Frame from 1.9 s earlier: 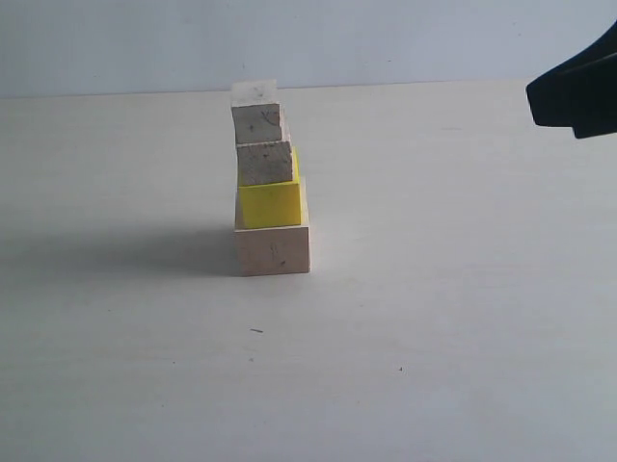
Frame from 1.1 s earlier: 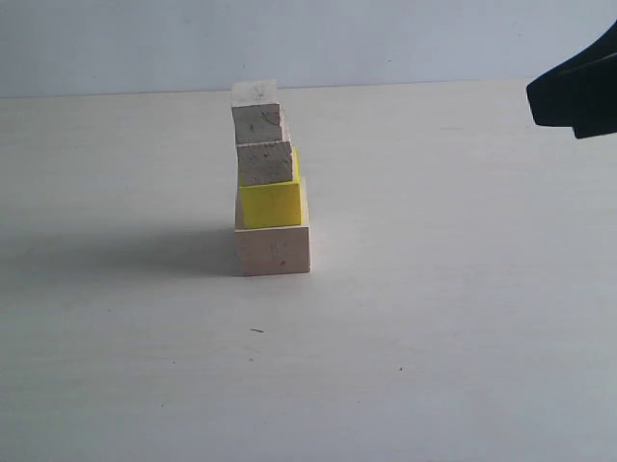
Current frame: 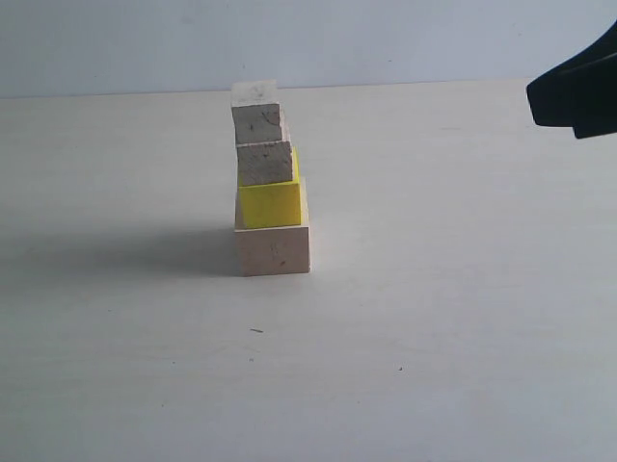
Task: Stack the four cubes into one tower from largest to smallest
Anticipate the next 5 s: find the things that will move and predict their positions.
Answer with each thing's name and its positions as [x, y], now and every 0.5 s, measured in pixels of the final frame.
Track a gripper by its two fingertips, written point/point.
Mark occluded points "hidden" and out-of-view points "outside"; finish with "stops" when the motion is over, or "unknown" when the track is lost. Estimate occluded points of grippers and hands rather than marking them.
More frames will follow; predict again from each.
robot's right gripper: [529, 106]/[529, 106] [535, 91]/[536, 91] outside outside outside outside outside stops

